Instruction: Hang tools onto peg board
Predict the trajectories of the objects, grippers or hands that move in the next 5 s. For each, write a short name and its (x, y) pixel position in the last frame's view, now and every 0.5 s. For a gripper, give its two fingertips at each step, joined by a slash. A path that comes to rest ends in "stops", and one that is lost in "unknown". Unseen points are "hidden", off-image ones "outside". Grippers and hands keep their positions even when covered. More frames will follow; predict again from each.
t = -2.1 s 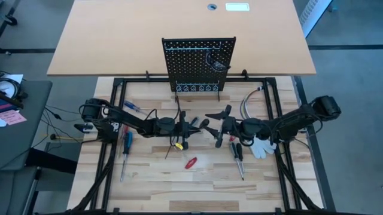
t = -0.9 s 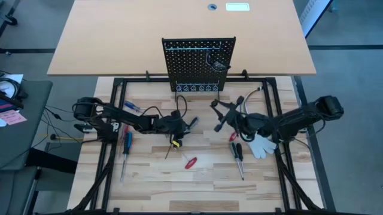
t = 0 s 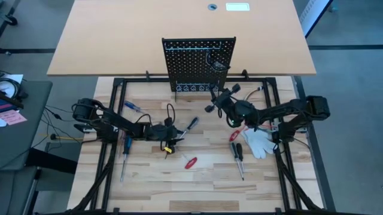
gray-handled screwdriver: (237, 160) (237, 160) (237, 160) (237, 160) (237, 160) (237, 160) (237, 160) (237, 160) (239, 161) (239, 155) (216, 132)
robot's right gripper: (210, 86)/(214, 83) (212, 82)/(216, 80) (212, 82)/(219, 79) (210, 90)/(216, 85) (211, 125)/(216, 118) (230, 149)/(234, 140) (233, 145)/(236, 137) (229, 147)/(236, 141) (231, 149)/(237, 144) (228, 146)/(231, 143) (208, 118)/(212, 115)

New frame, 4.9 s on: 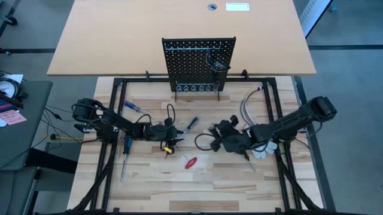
gray-handled screwdriver: (219, 136) (202, 115) (207, 91) (208, 89) (208, 87) stops
robot's right gripper: (209, 127)/(212, 123) (196, 101)/(200, 97) (204, 82)/(208, 80) (205, 81)/(210, 78) (204, 80)/(210, 77) (204, 80)/(210, 78) (202, 84)/(211, 79) (202, 101)/(210, 94) (205, 110)/(210, 105) (212, 92)/(213, 92) (212, 88)/(212, 87)

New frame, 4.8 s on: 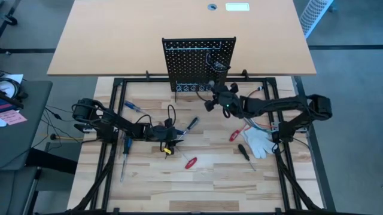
robot's left gripper: (184, 135)/(184, 140) (184, 135)/(184, 140) (184, 135)/(184, 140) (183, 135)/(183, 140) (181, 130)/(182, 135) (168, 117)/(169, 122) (154, 134)/(153, 140) (161, 136)/(162, 141) (164, 126)/(162, 133) (162, 130)/(160, 135) (162, 136)/(161, 139)
robot's right gripper: (212, 89)/(212, 88) (211, 86)/(211, 86) (211, 83)/(212, 82) (204, 104)/(205, 104) (218, 133)/(221, 129) (215, 142)/(218, 134) (197, 141)/(197, 132) (194, 145)/(194, 136) (192, 150)/(191, 140) (192, 152)/(191, 143) (187, 149)/(186, 139)

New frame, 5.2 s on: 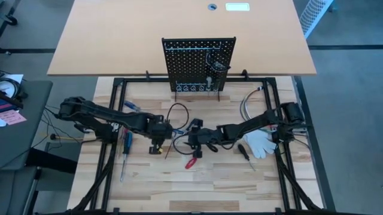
red-handled screwdriver: hidden (174, 138) (178, 120) (187, 97) (199, 63) (204, 47) (204, 42) (197, 44) stops
robot's left gripper: (164, 136)/(164, 140) (164, 137)/(164, 140) (156, 121)/(157, 132) (170, 125)/(172, 136) (174, 130)/(177, 140) stops
robot's right gripper: (185, 143)/(185, 136) (186, 140)/(186, 140) (192, 133)/(192, 132) (200, 104)/(200, 104) (203, 76)/(203, 75) (208, 64)/(209, 64) (203, 63)/(203, 62) (198, 63)/(198, 62) (196, 62)/(196, 62) (191, 67)/(193, 66) (188, 71)/(194, 68)

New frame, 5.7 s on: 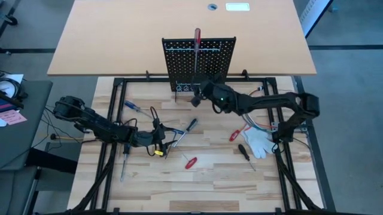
coiled black cable: hidden hidden (233, 94) (234, 94) (234, 94) (235, 93) hidden hidden hidden (230, 117) (222, 133)
robot's right gripper: (192, 83)/(198, 77) (192, 79)/(193, 77) (193, 63)/(194, 63) (192, 88)/(192, 88) (222, 116)/(224, 109) (229, 109)/(233, 104) (226, 103)/(230, 100) (225, 102)/(229, 98) (223, 102)/(224, 101) (219, 128)/(219, 128) (216, 162)/(215, 160)

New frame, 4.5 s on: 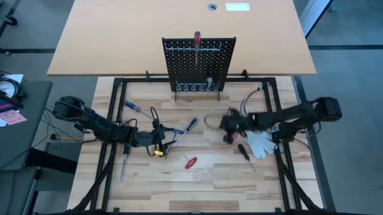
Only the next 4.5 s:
coiled black cable: (230, 117) (222, 133) (214, 148) (214, 147) (215, 146) (215, 147) (214, 148) (212, 148) (215, 143) (207, 129)
robot's left gripper: (174, 130)/(177, 141) (181, 130)/(183, 141) (206, 139)/(205, 151) (206, 133)/(206, 144) (199, 139)/(199, 150) (193, 139)/(194, 149) stops
robot's right gripper: (219, 128)/(219, 128) (216, 162)/(215, 160) (228, 166)/(227, 158) (217, 160)/(217, 159) (218, 161)/(218, 160) (223, 170)/(223, 162) (223, 163)/(226, 156) (225, 159)/(226, 158) (221, 137)/(221, 136) (216, 124)/(216, 123)

